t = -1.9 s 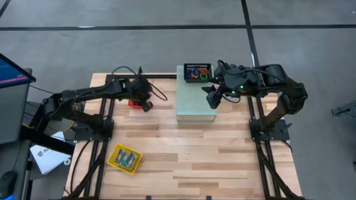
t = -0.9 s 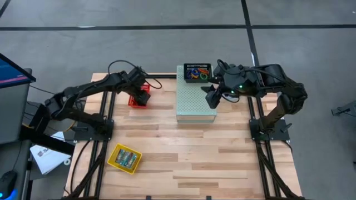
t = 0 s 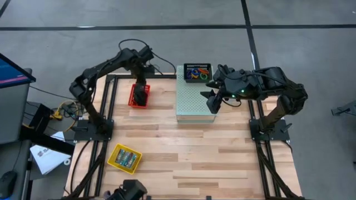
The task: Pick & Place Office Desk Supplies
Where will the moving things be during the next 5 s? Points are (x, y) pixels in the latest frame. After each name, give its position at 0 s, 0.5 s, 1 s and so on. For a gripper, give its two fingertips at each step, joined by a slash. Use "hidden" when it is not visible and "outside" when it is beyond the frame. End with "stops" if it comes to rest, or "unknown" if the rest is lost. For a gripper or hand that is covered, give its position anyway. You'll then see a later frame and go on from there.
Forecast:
red basket with black clips: (139, 96) (139, 96) (139, 96) (139, 96) (139, 96) (140, 97) (141, 95) (149, 94) (161, 93) (175, 92) (186, 93)
robot's left gripper: (144, 80)/(144, 86) (142, 80)/(141, 84) (143, 81)/(142, 85) (143, 82)/(142, 87) (143, 83)/(142, 86) (143, 87)/(142, 88) (141, 85)/(141, 85) (141, 86)/(141, 87) (148, 90)/(148, 90) (162, 95)/(162, 95) (173, 93)/(173, 93)

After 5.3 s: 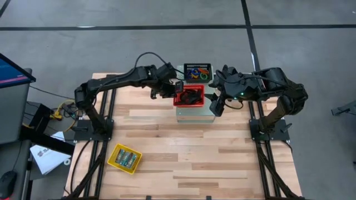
red basket with black clips: (189, 96) (193, 93) (195, 92) (197, 91) (197, 93) (197, 93) (197, 93) stops
robot's left gripper: (176, 96)/(176, 96) (180, 95)/(180, 95) (185, 93)/(185, 93) (184, 91)/(185, 91) (183, 92)/(186, 92) (181, 87)/(185, 86) (181, 90)/(182, 90) (193, 111)/(193, 111) (196, 105)/(196, 105) (198, 101)/(198, 101) (200, 101)/(200, 101)

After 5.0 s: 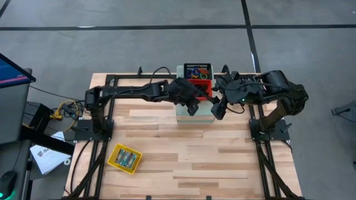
yellow basket with battery packs: (125, 158) (125, 158) (125, 158) (125, 158) (125, 158) (125, 158) (134, 154) (149, 148) (165, 141) (181, 129) (175, 118)
robot's left gripper: (200, 101)/(200, 101) (172, 125)/(172, 125) (140, 138)/(138, 145) (133, 143)/(131, 147) (130, 144)/(128, 148) (129, 149)/(127, 153) (131, 150)/(131, 150) (143, 143)/(143, 143) (158, 136)/(158, 136) (172, 128)/(172, 128) (170, 118)/(170, 118)

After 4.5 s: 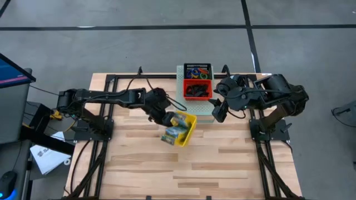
yellow basket with battery packs: (181, 129) (175, 118) (170, 111) (172, 122) (165, 142) (161, 144) (159, 143) (159, 141) (160, 138) stops
robot's left gripper: (172, 128)/(172, 128) (170, 118)/(170, 118) (159, 115)/(159, 115) (163, 122)/(163, 122) (156, 140)/(156, 140) (154, 135)/(154, 135) (150, 138)/(150, 138) (156, 132)/(156, 132) stops
robot's right gripper: (208, 100)/(213, 91) (208, 99)/(213, 91) (208, 99)/(213, 90) (195, 106)/(201, 99) (187, 128)/(187, 119) (183, 132)/(184, 124) (182, 144)/(178, 134) (179, 151)/(175, 144) (176, 151)/(172, 145) (172, 148)/(169, 142) (172, 147)/(170, 145)

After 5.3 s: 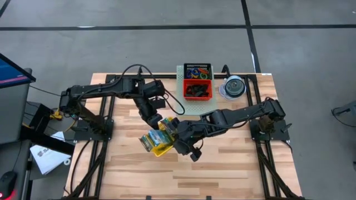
yellow basket with battery packs: (162, 137) (167, 127) (172, 118) (184, 117) (195, 116) (197, 116) (199, 112) (200, 110) (199, 110) (199, 108) (200, 106)
robot's left gripper: (158, 131)/(158, 131) (157, 114)/(159, 115) (143, 94)/(145, 96) (143, 98)/(144, 100) (145, 105)/(147, 107) (154, 115)/(156, 117) (158, 115)/(159, 116) stops
robot's right gripper: (171, 146)/(171, 145) (170, 144)/(170, 144) (175, 127)/(175, 127) (183, 125)/(183, 125) (196, 126)/(196, 126) (197, 124)/(197, 124) (198, 119)/(198, 119) (199, 120)/(199, 120) (199, 120)/(199, 120) (198, 117)/(198, 117) (198, 117)/(198, 115)

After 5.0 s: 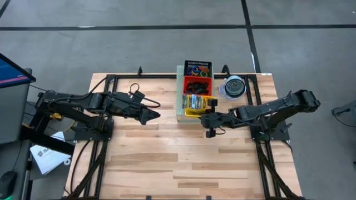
robot's left gripper: (159, 114)/(160, 115) (159, 114)/(160, 115) (159, 114)/(160, 115) (158, 115)/(159, 119) (139, 111)/(139, 115) (138, 115)/(137, 118) (140, 117)/(140, 118) (142, 115)/(142, 116) (143, 116)/(143, 117) stops
robot's right gripper: (198, 117)/(198, 115) (198, 116)/(199, 112) (201, 115)/(201, 111) (215, 106)/(216, 102) (222, 101)/(223, 98) (223, 96)/(224, 93) (219, 99)/(220, 97) (212, 104)/(214, 101) (204, 128)/(204, 124) (226, 134)/(224, 130) (228, 131)/(227, 126)

